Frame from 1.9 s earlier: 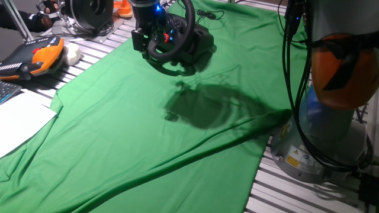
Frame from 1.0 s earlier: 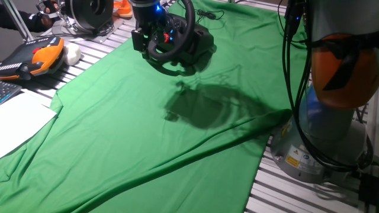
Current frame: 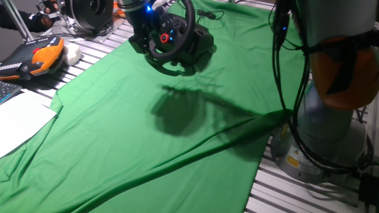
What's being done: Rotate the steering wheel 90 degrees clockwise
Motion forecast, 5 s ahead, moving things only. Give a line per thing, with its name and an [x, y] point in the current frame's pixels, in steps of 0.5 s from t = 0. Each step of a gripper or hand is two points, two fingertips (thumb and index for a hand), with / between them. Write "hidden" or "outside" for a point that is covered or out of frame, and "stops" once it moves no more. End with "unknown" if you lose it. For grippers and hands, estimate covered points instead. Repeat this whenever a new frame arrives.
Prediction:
robot gripper: [147, 56]/[162, 50] [150, 53]/[163, 47] [153, 53]/[160, 49] [153, 53]/[160, 49] [152, 53]/[160, 50] [152, 54]/[159, 51] [147, 46]/[155, 43] [147, 30]/[155, 28] [154, 23]/[162, 21] [160, 22]/[169, 19] [162, 18]/[171, 16]
human hand: [50, 12]/[56, 5] [50, 12]/[56, 5] [50, 12]/[56, 5] [49, 11]/[56, 4] [36, 11]/[41, 6] [27, 9]/[32, 5] outside outside outside [26, 8]/[31, 4] outside

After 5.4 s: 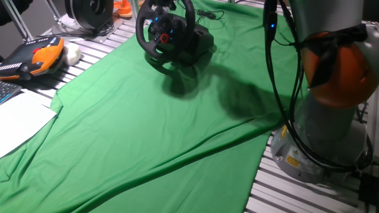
robot gripper: [162, 15]/[172, 13] [163, 4]/[173, 2] outside outside outside outside outside outside outside outside outside

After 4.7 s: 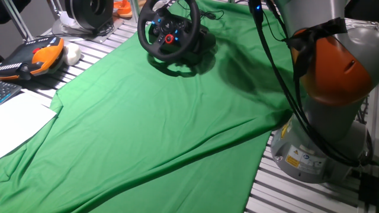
black gaming steering wheel: [176, 33] [176, 33] [176, 33] [176, 33] [175, 33] [175, 33] [174, 33] [172, 33] [167, 29] stops
robot gripper: outside outside outside outside [179, 2]/[187, 0] [180, 4]/[189, 1] [181, 6]/[190, 3] [182, 9]/[190, 5] stops

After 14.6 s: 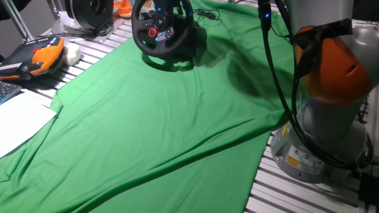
robot gripper: [179, 14]/[188, 11] [180, 13]/[189, 10] [181, 12]/[190, 9] [181, 11]/[193, 7] [182, 11]/[195, 6] [183, 11]/[194, 8] [185, 12]/[195, 9] [186, 13]/[196, 10] [187, 14]/[197, 11] stops

